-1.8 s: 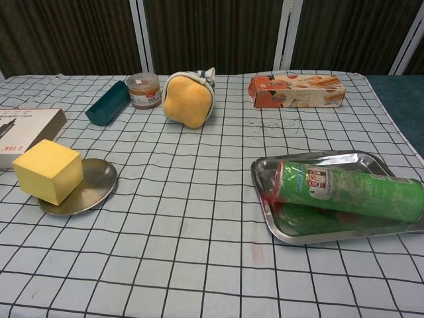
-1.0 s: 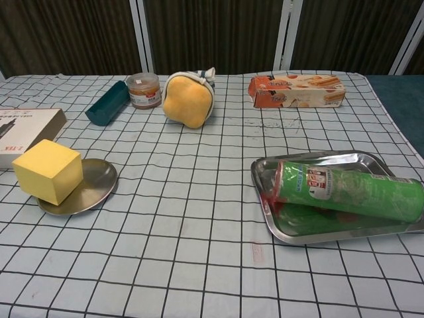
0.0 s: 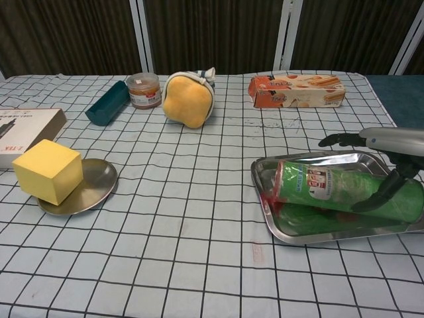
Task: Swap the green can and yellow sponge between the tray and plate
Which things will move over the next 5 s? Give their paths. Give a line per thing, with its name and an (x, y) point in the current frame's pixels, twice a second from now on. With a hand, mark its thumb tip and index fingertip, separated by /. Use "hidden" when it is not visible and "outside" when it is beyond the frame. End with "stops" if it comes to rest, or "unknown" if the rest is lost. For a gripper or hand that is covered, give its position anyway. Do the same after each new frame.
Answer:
green can: (348, 191) (341, 171) (315, 148) (234, 124) (194, 133) (185, 152) (184, 156) stops
left robot hand: outside outside outside outside outside outside outside outside (15, 170)/(54, 113) (48, 181)/(90, 131) (58, 187)/(99, 143)
right robot hand: (352, 209)/(319, 144) (335, 192)/(320, 137) (303, 172)/(301, 124) (229, 148)/(225, 101) (194, 154)/(187, 114) (204, 142)/(186, 78) (376, 133)/(364, 47) outside outside outside outside

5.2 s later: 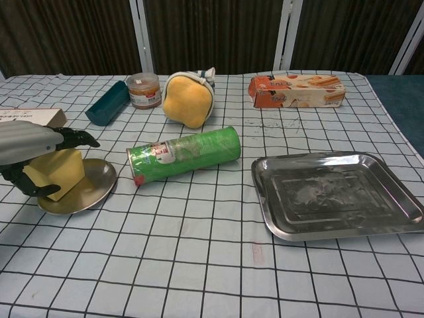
yellow sponge cube: (51, 169) (50, 164) (52, 157) (78, 162) (144, 190) (184, 208) (176, 221) (164, 225) stops
left robot hand: (60, 188)/(99, 146) (62, 183)/(97, 141) (66, 174)/(101, 128) (93, 180)/(136, 123) (162, 211)/(213, 149) (204, 232)/(252, 173) (191, 241)/(237, 187) (170, 237)/(218, 178) (157, 175)/(201, 108) (185, 163)/(217, 113) (187, 171)/(214, 123)

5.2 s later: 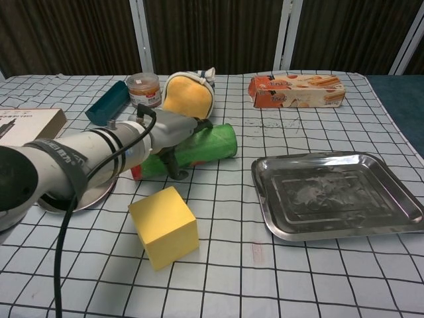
green can: (182, 152) (175, 150) (168, 142) (134, 142) (66, 163) (70, 168) (68, 171) stops
left robot hand: (187, 174)/(213, 127) (180, 170)/(202, 125) (174, 159)/(195, 115) (142, 156)/(166, 112) (78, 176)/(106, 133) (57, 176)/(86, 126) (0, 146)/(15, 89) outside outside outside outside
right robot hand: outside outside outside outside outside outside outside (406, 193)/(363, 101) (323, 252)/(235, 153) (264, 263)/(188, 178) (225, 259)/(167, 184)

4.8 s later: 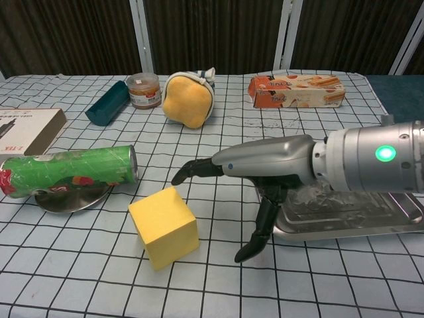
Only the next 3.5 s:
yellow sponge cube: (164, 227) (164, 227) (164, 227) (178, 225) (229, 188) (328, 181) (336, 180) (333, 180)
right robot hand: (235, 260)/(172, 184) (209, 256)/(158, 185) (195, 258)/(150, 190) (189, 243)/(155, 164) (239, 205)/(205, 127) (339, 193)/(300, 118) (382, 178)/(338, 103) outside

